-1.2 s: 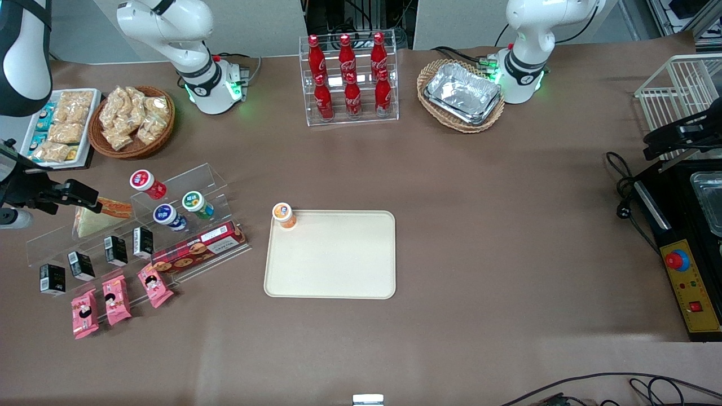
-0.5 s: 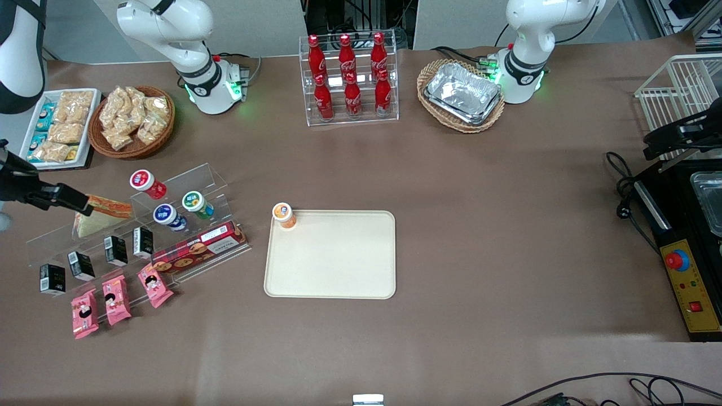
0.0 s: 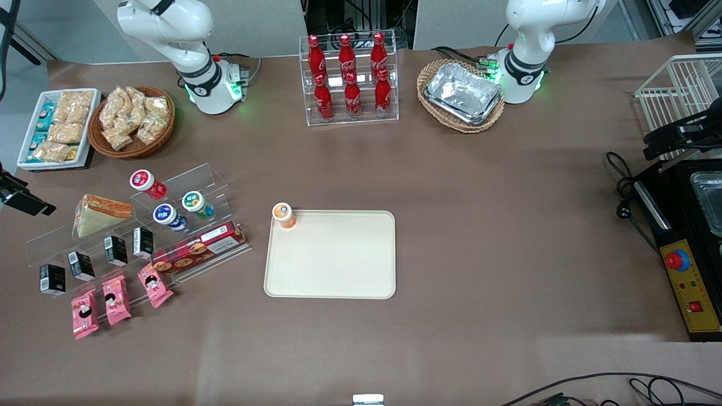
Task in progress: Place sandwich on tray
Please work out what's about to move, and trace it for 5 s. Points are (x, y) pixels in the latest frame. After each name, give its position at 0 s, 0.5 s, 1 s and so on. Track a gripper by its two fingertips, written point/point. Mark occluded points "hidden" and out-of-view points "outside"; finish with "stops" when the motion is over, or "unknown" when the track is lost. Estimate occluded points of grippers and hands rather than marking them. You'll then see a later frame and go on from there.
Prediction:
wrapped triangular sandwich: (102, 214) (102, 214) (102, 214) (102, 214) (102, 214) (102, 216) (115, 218) (152, 219) (189, 221) (233, 234) (280, 252)
gripper: (27, 189)/(53, 211) (11, 175)/(19, 208) (38, 182)/(34, 217) (75, 192)/(70, 226) (91, 194)/(87, 226) (92, 197)/(87, 228) (91, 212)/(90, 222) (74, 212)/(74, 219) (162, 214)/(161, 221) (260, 231)/(259, 238) (307, 252)/(306, 258)

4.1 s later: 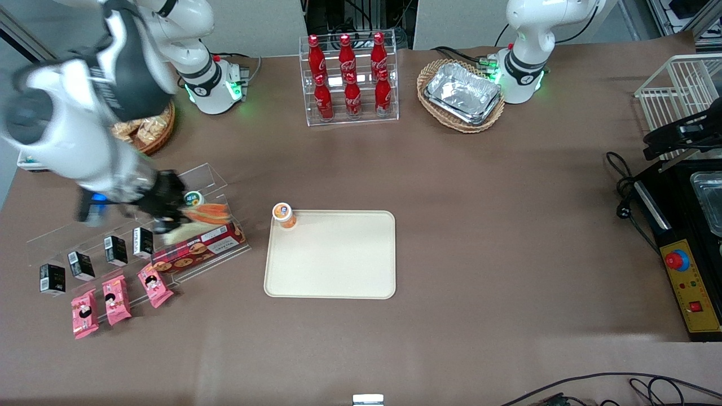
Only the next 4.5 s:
wrapped triangular sandwich: (197, 221) (244, 239) (291, 256) (329, 270) (329, 273) (324, 275) stops
gripper: (190, 215)/(189, 222) (274, 238)/(273, 244) (314, 254)/(313, 260) (329, 266)/(328, 272) (331, 269)/(329, 274) (325, 266)/(319, 287) (295, 254)/(288, 289) (220, 223)/(237, 255) (140, 209)/(170, 231) (85, 201)/(122, 212)

